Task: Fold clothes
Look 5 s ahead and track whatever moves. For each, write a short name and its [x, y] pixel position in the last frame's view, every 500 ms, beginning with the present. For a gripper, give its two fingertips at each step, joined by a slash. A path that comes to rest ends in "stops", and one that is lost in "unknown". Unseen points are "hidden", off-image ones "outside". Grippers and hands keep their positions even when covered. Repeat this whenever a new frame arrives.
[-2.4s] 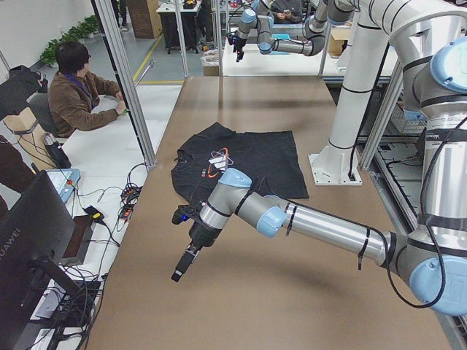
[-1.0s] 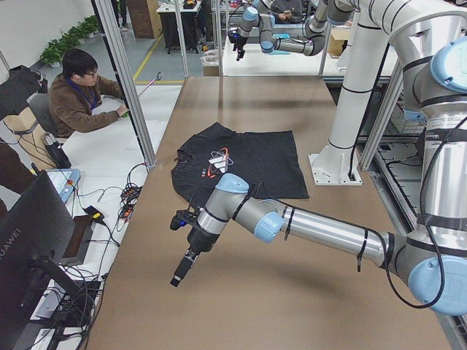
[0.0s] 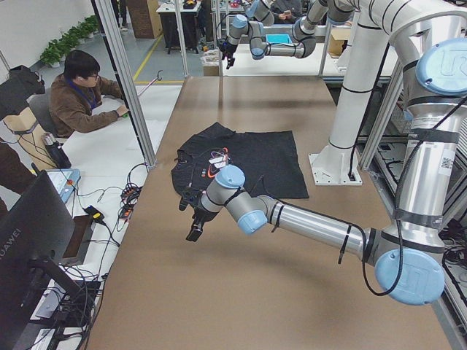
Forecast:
left gripper: [188, 240]/[194, 241] [189, 228]/[194, 228] [189, 215]/[195, 215] [190, 206]/[196, 205] [192, 203]/[198, 202] stops
right gripper: [226, 69]/[231, 67] [222, 85]/[226, 83] [218, 101]/[222, 100] [216, 115]/[220, 114] [217, 121]/[220, 120] [217, 123]/[220, 122] [217, 125]/[220, 124] [215, 126]/[218, 126] [212, 126]/[214, 126] [208, 126]/[210, 126] [209, 132]/[211, 132]

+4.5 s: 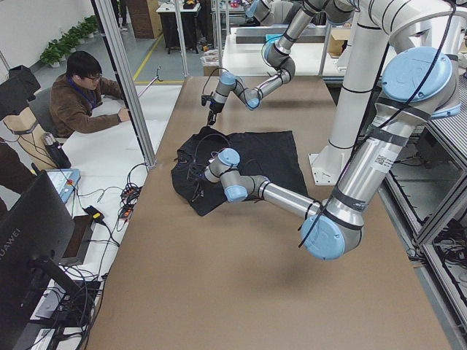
left gripper: [192, 201]/[198, 200] [194, 202]/[200, 200] [196, 203]/[202, 201] [197, 208]/[202, 207] [198, 213]/[203, 213] [198, 218]/[204, 219] [203, 212]/[206, 213] [204, 200]/[206, 201] [203, 186]/[205, 187] [203, 172]/[205, 173] [202, 159]/[204, 159]
right gripper: [208, 126]/[210, 126] [209, 133]/[211, 133] [209, 138]/[212, 138] [209, 138]/[212, 138] [209, 138]/[212, 138] [209, 137]/[212, 137] [209, 137]/[212, 137] [209, 137]/[212, 137] [211, 136]/[214, 136] [213, 134]/[216, 134] [215, 133]/[218, 133]

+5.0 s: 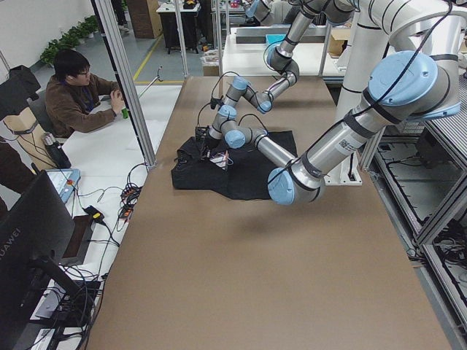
left gripper: [202, 158]/[204, 159] [201, 160]/[204, 160] [200, 156]/[205, 157] [214, 160]/[220, 161] [239, 168]/[245, 169] [259, 174]/[266, 175] [272, 177]/[279, 178] [272, 178]/[279, 178] [272, 179]/[279, 179] [272, 179]/[279, 179] [282, 185]/[289, 185]
right gripper: [215, 133]/[218, 133] [215, 133]/[218, 133] [216, 130]/[219, 130] [226, 127]/[230, 127] [243, 125]/[247, 124] [259, 124]/[262, 123] [274, 125]/[277, 125] [278, 127]/[281, 127] [282, 129]/[285, 129] [286, 131]/[289, 130] [286, 130]/[289, 130]

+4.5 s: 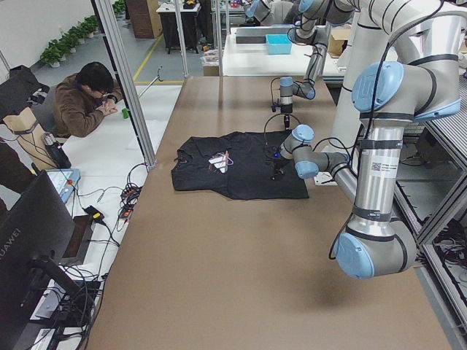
black printed T-shirt: [240, 165] [240, 165] [241, 165] [241, 165] [241, 165] [242, 164] [244, 162] [246, 161] [262, 156] [258, 157] [252, 159]
left gripper: [272, 179]/[279, 179] [283, 185]/[290, 186] [294, 192]/[300, 192] [305, 198]/[311, 198] [306, 202]/[312, 202] [307, 196]/[312, 196] [308, 185]/[312, 187] [309, 175]/[312, 177] [318, 159]/[321, 161] [301, 161]/[304, 162] [281, 164]/[284, 165]
right gripper: [286, 131]/[289, 131] [286, 130]/[289, 130] [287, 129]/[289, 129] [287, 128]/[289, 128] [287, 128]/[289, 128] [288, 124]/[290, 124] [290, 119]/[292, 119] [292, 115]/[294, 114] [301, 102]/[303, 101] [286, 101]/[288, 101] [267, 102]/[270, 101]

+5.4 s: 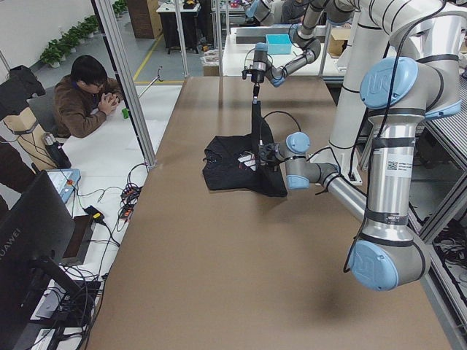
black printed T-shirt: [247, 160] [243, 160] [239, 160] [236, 160] [236, 159] [236, 160] [236, 163] stops
left gripper: [266, 167]/[269, 168] [253, 173]/[256, 174] [240, 180]/[243, 180] [229, 184]/[232, 185] [226, 178]/[229, 178] [227, 174]/[230, 175] [225, 177]/[231, 177] [225, 179]/[232, 179] stops
right gripper: [254, 102]/[256, 102] [243, 105]/[245, 105] [233, 107]/[235, 107] [223, 109]/[225, 109] [220, 110]/[222, 110] [218, 110]/[221, 110] [218, 111]/[221, 111] [224, 112]/[229, 112] [236, 119]/[241, 118] [247, 128]/[251, 127] [252, 130]/[254, 130]

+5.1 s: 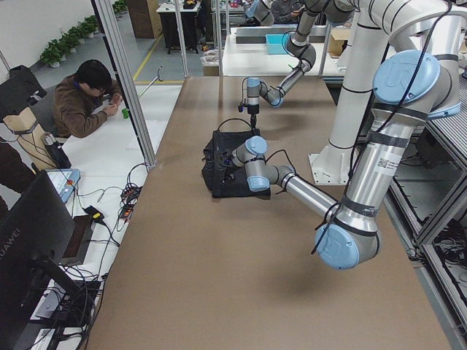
black printed T-shirt: [236, 164] [240, 165] [243, 165] [246, 166] [251, 167] [257, 167] stops
left gripper: [223, 182]/[231, 180] [223, 181]/[231, 180] [223, 181]/[231, 180] [223, 181]/[231, 180] [225, 180]/[232, 179] [226, 180]/[233, 179] [243, 192]/[250, 191] [248, 198]/[255, 198] [250, 204]/[257, 205] [253, 205]/[259, 206] [256, 198]/[261, 199]
right gripper: [252, 131]/[255, 131] [262, 131]/[265, 131] [272, 132]/[274, 131] [282, 133]/[284, 132] [286, 134]/[289, 133] [290, 135]/[293, 133] [272, 126]/[275, 126] [264, 124]/[267, 124] [260, 124]/[263, 123] stops

